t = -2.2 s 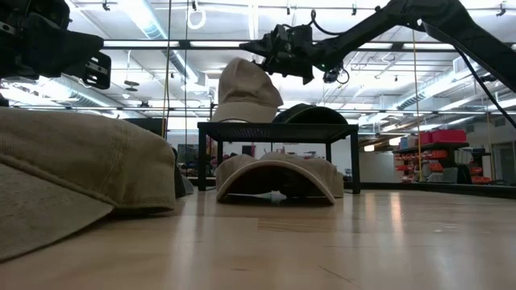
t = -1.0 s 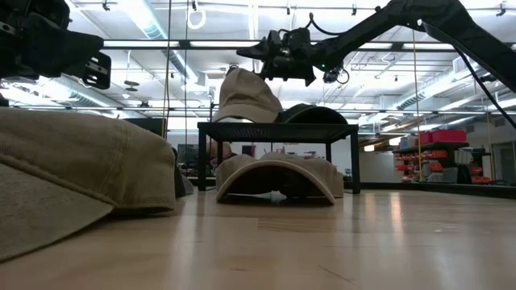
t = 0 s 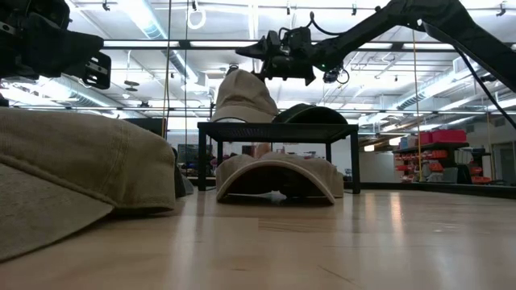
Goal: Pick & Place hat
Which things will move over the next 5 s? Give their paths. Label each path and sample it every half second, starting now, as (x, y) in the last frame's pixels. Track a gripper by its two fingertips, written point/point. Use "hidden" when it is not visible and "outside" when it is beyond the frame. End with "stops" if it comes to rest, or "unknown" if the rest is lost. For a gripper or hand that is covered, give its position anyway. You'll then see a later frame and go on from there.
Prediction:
tan baseball cap: (244, 98) (244, 97) (244, 97) (244, 97) (245, 94) (241, 92) (231, 84) (233, 83) (241, 90) (241, 94) (241, 98)
robot's right gripper: (235, 49)/(230, 73) (239, 48)/(231, 73) (239, 49)/(231, 73) (238, 50)/(231, 72) (236, 56)/(233, 66) (234, 59)/(234, 60) (227, 46)/(227, 46) (227, 44)/(227, 45) (232, 59)/(232, 59) (232, 67)/(232, 67) (232, 75)/(231, 76)

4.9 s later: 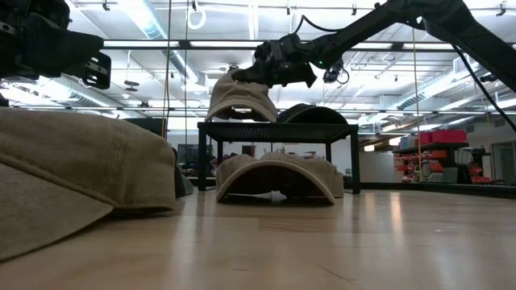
tan baseball cap: (241, 97) (240, 101) (239, 104) (238, 109) stops
robot's right gripper: (232, 75)/(231, 76) (231, 82)/(231, 83) (232, 89)/(232, 90) (232, 91)/(233, 96) (233, 91)/(235, 100) (242, 75)/(244, 86) (254, 30)/(251, 45) (254, 20)/(250, 38) (247, 12)/(242, 32) (257, 15)/(249, 37) (262, 0)/(248, 24)

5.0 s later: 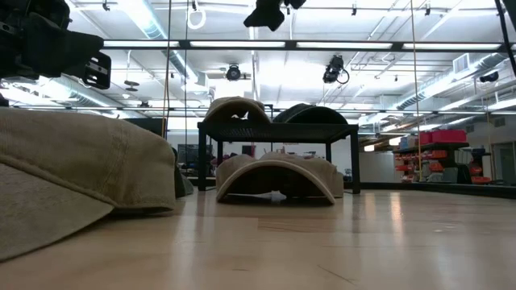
robot's right gripper: (262, 0)/(248, 24) outside outside/(283, 19) (326, 32)/(303, 53) (326, 43)/(301, 62) (306, 78)/(281, 84) (310, 111)/(274, 105) (303, 142)/(265, 132) (299, 157)/(262, 145) (299, 157)/(262, 145) (298, 167)/(275, 160)

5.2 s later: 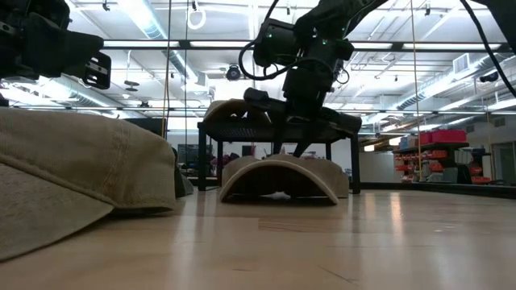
tan baseball cap: (283, 178) (281, 177) (276, 151) (269, 93) (262, 43) (253, 35) (256, 43) (255, 57) (253, 70) (251, 77) (250, 79)
robot's right gripper: (292, 166)/(278, 161) (284, 162)/(281, 161) (279, 131)/(279, 131) (280, 69)/(279, 69) (269, 29)/(269, 28) (259, 16)/(259, 16) (261, 31)/(261, 30) (253, 52)/(253, 51) (258, 64)/(258, 63) (254, 69)/(254, 69) (251, 69)/(251, 68)

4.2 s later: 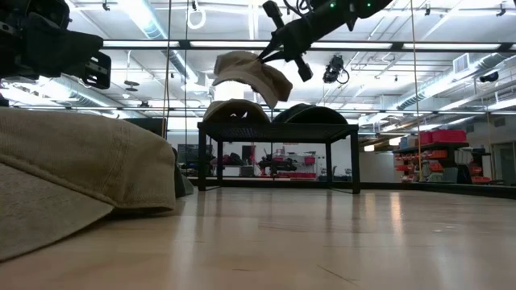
tan baseball cap: (252, 76) (251, 78) (249, 80) (248, 81) (249, 83) (246, 98) stops
robot's right gripper: (258, 64)/(257, 63) (252, 69)/(252, 68) (252, 68)/(251, 68) (253, 69)/(252, 69) (254, 70)/(254, 70) (255, 72)/(252, 67) (249, 62)/(246, 53) (243, 40)/(242, 32) (232, 19)/(234, 19) outside/(224, 7) (249, 48)/(246, 54)

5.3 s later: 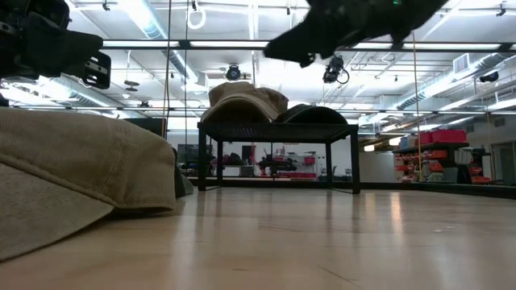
robot's right gripper: (267, 47)/(264, 53) (311, 45)/(309, 46) (353, 66)/(353, 66) (381, 71)/(381, 71) (394, 79)/(394, 79) (405, 95)/(405, 95) (407, 95)/(407, 95) (409, 77)/(409, 77) stops

